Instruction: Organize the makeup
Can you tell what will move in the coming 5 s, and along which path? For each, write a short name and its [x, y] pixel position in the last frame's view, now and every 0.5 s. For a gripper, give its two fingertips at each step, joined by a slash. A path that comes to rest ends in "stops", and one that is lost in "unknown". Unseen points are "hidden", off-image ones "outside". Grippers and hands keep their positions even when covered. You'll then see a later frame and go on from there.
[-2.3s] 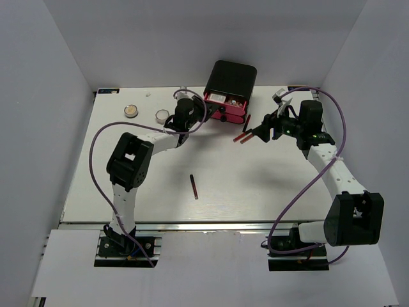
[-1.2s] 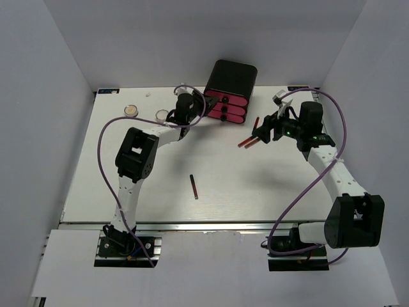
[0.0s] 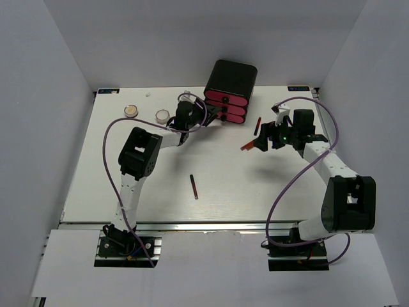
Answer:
robot's left gripper: [217, 115]/[221, 108] [221, 115]/[225, 109] [222, 114]/[226, 109] [223, 112]/[226, 108] [220, 122]/[222, 118] [215, 130]/[220, 124] [202, 127]/[211, 120] [161, 149]/[176, 142] [150, 128]/[168, 125] [154, 120]/[171, 119] [155, 117]/[170, 116]
robot's right gripper: [254, 143]/[269, 138] [255, 144]/[270, 139] [255, 144]/[270, 139] [255, 144]/[270, 139] [255, 144]/[270, 139] [253, 150]/[265, 142] [253, 161]/[256, 146] [235, 171]/[237, 154] [231, 164]/[236, 148] stops

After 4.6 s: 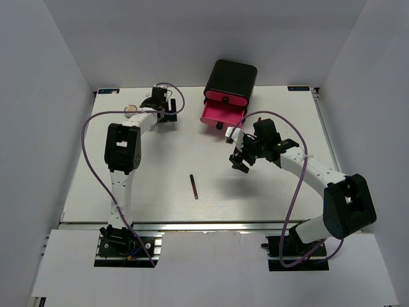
white powder jar: [162, 116] hidden hidden hidden hidden hidden hidden [212, 118] stops
robot's left gripper: [154, 120]/[171, 119] [155, 117]/[169, 116] [161, 119]/[175, 117] [206, 113]/[220, 113] [211, 103]/[225, 102] [210, 102]/[224, 102] [206, 114]/[220, 113] [203, 110]/[221, 109] [143, 115]/[158, 106] [128, 122]/[143, 114] [126, 119]/[141, 112]
robot's right gripper: [232, 166]/[237, 150] [232, 166]/[238, 150] [240, 155]/[248, 140] [258, 131]/[260, 129] [258, 136]/[262, 133] [257, 137]/[264, 130] [257, 138]/[264, 130] [256, 138]/[264, 130] [253, 142]/[266, 129] stops

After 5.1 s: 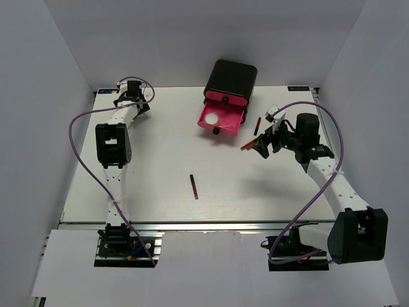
pink middle drawer: [221, 118] [221, 118] [221, 118] [221, 118] [221, 118] [221, 118] [221, 118] [221, 118] [221, 118] [223, 111] [225, 107]
beige powder jar: hidden hidden hidden [191, 115] [221, 116] [229, 118] [228, 125] [228, 125] [228, 125] hidden hidden
robot's left gripper: [125, 118]/[140, 111] [117, 116]/[128, 110] [128, 121]/[139, 114] [192, 113]/[204, 109] [215, 114]/[227, 112] [221, 114]/[236, 111] [217, 106]/[234, 103] [162, 128]/[178, 120] [158, 146]/[173, 136] [158, 150]/[172, 140] [160, 149]/[174, 139]
robot's right gripper: [252, 145]/[265, 131] [252, 145]/[265, 131] [252, 145]/[265, 131] [259, 137]/[261, 135] [260, 136]/[262, 134] [255, 140]/[266, 130] [251, 145]/[251, 145] [220, 154]/[220, 154] [221, 139]/[221, 139] [222, 127]/[224, 120] [225, 124]/[230, 111]

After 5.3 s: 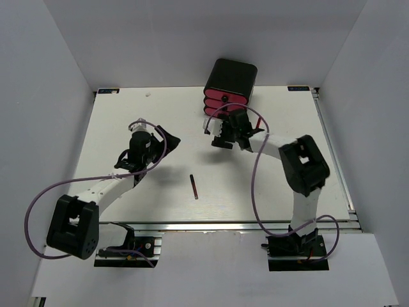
pink bottom drawer: [224, 115] [224, 115] [224, 115] [224, 116] [222, 121] [220, 126] stops
red lip gloss tube: [258, 126] [258, 126] [258, 126] [258, 126] [258, 126] [258, 126] [258, 126] hidden [258, 126] [252, 124] [234, 127]
robot's left gripper: [165, 150]/[179, 140] [202, 131]/[208, 126] [218, 124]/[224, 116] [220, 121]/[224, 114] [218, 127]/[221, 123] [211, 142]/[218, 133] [194, 139]/[207, 130] [158, 158]/[173, 148] [158, 167]/[173, 156] [169, 178]/[184, 168] [176, 177]/[190, 167]
robot's right gripper: [221, 140]/[225, 122] [252, 119]/[256, 115] [271, 122]/[276, 119] [271, 123]/[276, 120] [268, 134]/[277, 129] [262, 137]/[272, 135] [253, 124]/[263, 125] [252, 127]/[260, 128] [257, 128]/[257, 128] [261, 118]/[262, 118] [235, 132]/[236, 130]

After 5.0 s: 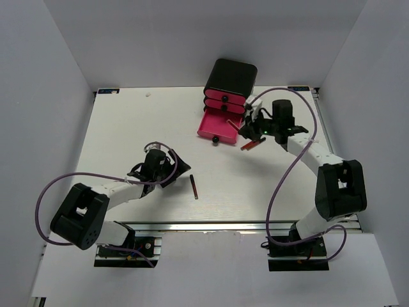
red lip gloss tube: [235, 127] [220, 127] hidden hidden hidden hidden hidden hidden hidden hidden hidden
dark red lip gloss tube: [194, 187] [194, 187] [194, 187] [195, 186] [203, 176] [219, 145] [230, 127] stops
robot's left gripper: [175, 177]/[189, 168] [180, 176]/[195, 168] [186, 176]/[201, 170] [192, 180]/[199, 179] [198, 177]/[200, 177] [217, 126]/[219, 125] [220, 124]/[227, 117] [214, 117]/[219, 112] [179, 139]/[186, 133] [167, 159]/[173, 152] [166, 163]/[172, 156]
robot's right gripper: [239, 131]/[240, 130] [220, 120]/[223, 115] [226, 132]/[234, 118] [240, 125]/[252, 112] [255, 129]/[268, 116] [260, 140]/[261, 138] [255, 153]/[263, 140] [260, 150]/[262, 136] [265, 138]/[262, 123] [265, 145]/[260, 132] [264, 149]/[262, 143]

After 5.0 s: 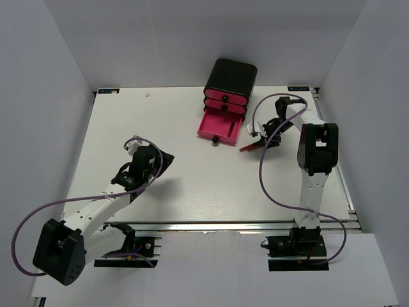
red lip gloss tube: [250, 146] [247, 137] [247, 134] [247, 134] [247, 134] [247, 134] [247, 134] [247, 135] [244, 135] [234, 127] [225, 120]
orange-red lip gloss tube: [257, 146] [259, 154] [243, 128] [221, 119] [219, 129] [218, 132] stops
robot's left gripper: [166, 163]/[172, 156] [169, 166]/[175, 160] [172, 168]/[178, 161] [172, 167]/[178, 160] [171, 167]/[178, 161] [171, 170]/[178, 164] [171, 171]/[178, 164] [171, 172]/[178, 165] [171, 172]/[178, 166] [174, 169]/[180, 162] [179, 166]/[184, 159]
robot's right gripper: [264, 149]/[262, 143] [267, 155]/[266, 153] [245, 121]/[246, 119] [226, 121]/[227, 119] [229, 130]/[231, 119] [253, 138]/[253, 125] [251, 138]/[250, 125] [250, 137]/[249, 127] [254, 147]/[253, 143] [256, 149]/[256, 147] [232, 124]/[233, 122]

